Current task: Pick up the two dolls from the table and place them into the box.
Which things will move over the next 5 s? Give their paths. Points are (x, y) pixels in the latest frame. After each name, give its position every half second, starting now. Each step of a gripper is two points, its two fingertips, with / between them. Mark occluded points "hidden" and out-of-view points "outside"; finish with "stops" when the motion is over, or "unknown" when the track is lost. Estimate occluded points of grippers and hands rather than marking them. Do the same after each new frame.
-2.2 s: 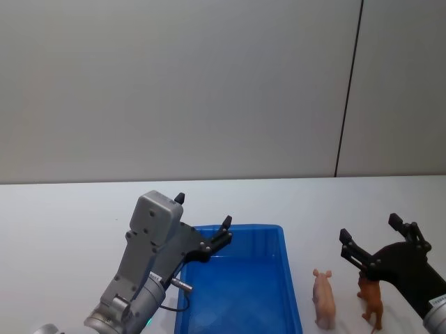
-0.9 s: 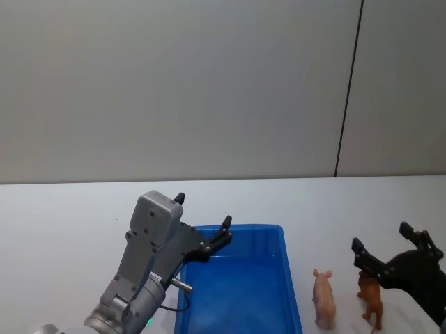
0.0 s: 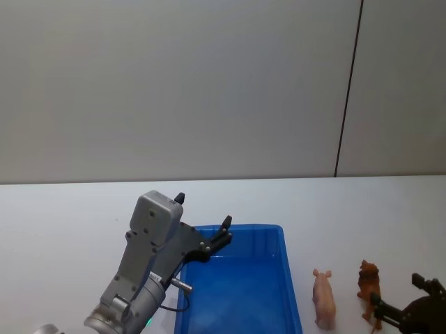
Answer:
brown toy lion: (370, 292) (370, 292) (370, 292) (368, 275) (367, 259) (347, 232) (297, 227) (259, 253) (226, 285) stops
right gripper: (374, 296)/(415, 276) (364, 303)/(402, 287) (358, 305)/(389, 294) (360, 290)/(389, 285) (363, 275)/(389, 275) (345, 249)/(371, 248) (299, 246)/(323, 241) (281, 251)/(309, 236) (271, 256)/(303, 231) (302, 263)/(337, 242) (306, 284)/(341, 264)

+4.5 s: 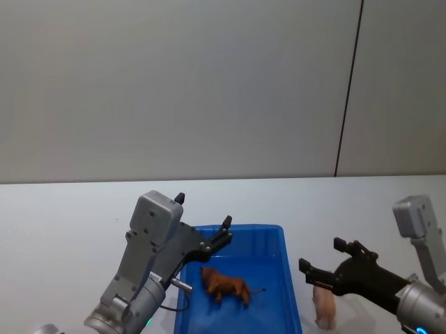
pink toy pig: (323, 299) (323, 299) (323, 299) (324, 296) (324, 285) (325, 262) (309, 224) (268, 255) (227, 286) (202, 305) (202, 305)
left gripper: (182, 194)/(229, 217) (182, 194)/(229, 217) (182, 194)/(229, 217) (182, 194)/(229, 217) (182, 194)/(229, 217) (182, 194)/(229, 217) (182, 194)/(229, 217) (182, 194)/(229, 217) (182, 194)/(229, 217) (179, 195)/(226, 218) (172, 197)/(219, 220)
right gripper: (302, 263)/(337, 242) (306, 284)/(341, 264) (309, 304)/(346, 285) (312, 305)/(340, 293) (316, 297)/(338, 290) (321, 277)/(343, 271) (305, 241)/(326, 233) (298, 241)/(324, 227) (291, 241)/(322, 221) (297, 242)/(331, 219) (322, 246)/(357, 222)

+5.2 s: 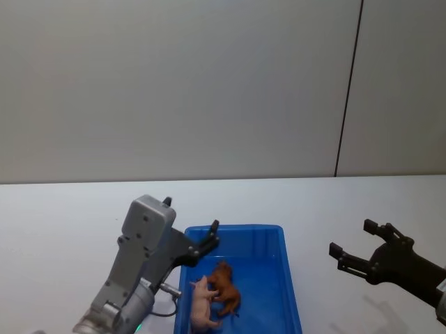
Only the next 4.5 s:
round blue toy: hidden (139, 303) (139, 303) (139, 303) (139, 303) (137, 294) (140, 259) (178, 229) (235, 286) (275, 328)
left gripper: (169, 198)/(216, 221) (136, 224)/(183, 244) (114, 250)/(160, 270) (113, 265)/(159, 284) (120, 279)/(158, 294) (129, 278)/(153, 288) (132, 248)/(155, 255) (171, 216)/(195, 226) (211, 202)/(243, 220) (211, 193)/(255, 217)

